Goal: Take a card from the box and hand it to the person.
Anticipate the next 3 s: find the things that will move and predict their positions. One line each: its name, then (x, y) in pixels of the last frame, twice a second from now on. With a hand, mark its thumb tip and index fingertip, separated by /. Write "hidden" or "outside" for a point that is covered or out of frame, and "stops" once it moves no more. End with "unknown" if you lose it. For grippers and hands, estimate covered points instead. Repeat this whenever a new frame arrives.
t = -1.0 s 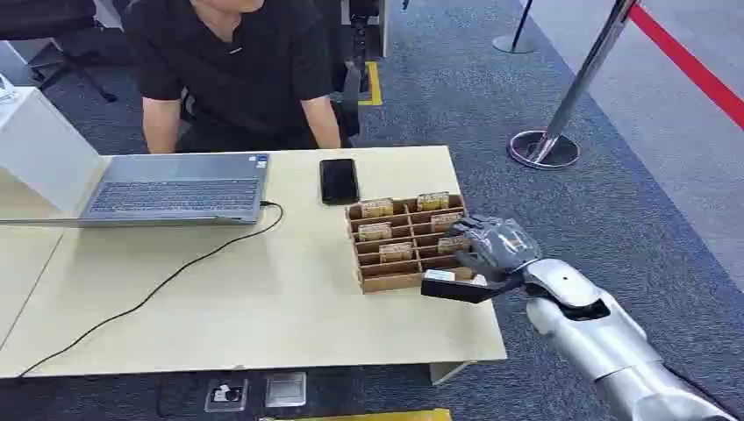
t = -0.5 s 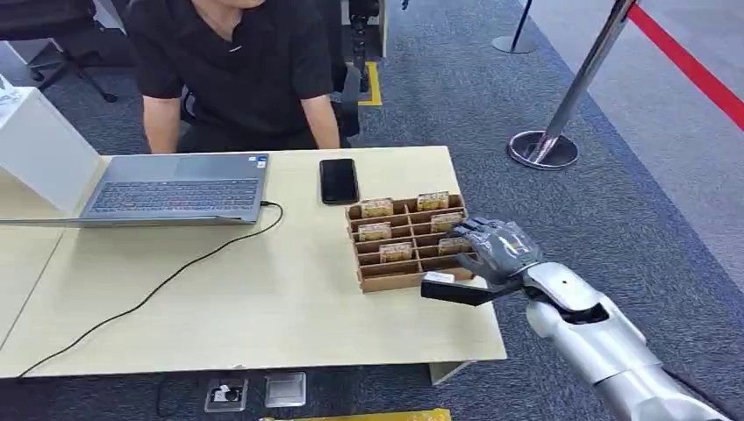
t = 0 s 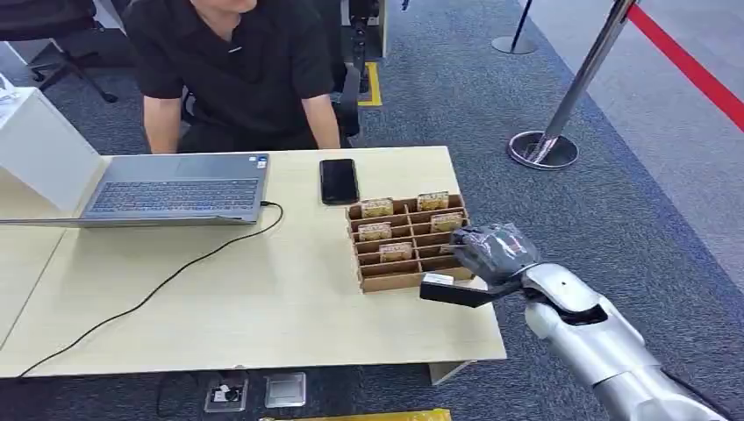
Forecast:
yellow printed card: (455, 248) (449, 241) (411, 217) (373, 194) (335, 171) (370, 174) (391, 176)
robot hand: (456, 251)/(452, 240) (452, 243)/(451, 233) (412, 221)/(414, 210) (372, 198)/(377, 188) (332, 176)/(339, 165) (469, 194)/(477, 158) (551, 205)/(559, 153)
human hand: outside outside outside outside (341, 173)/(358, 184) (373, 163)/(382, 173) (392, 157)/(396, 166)

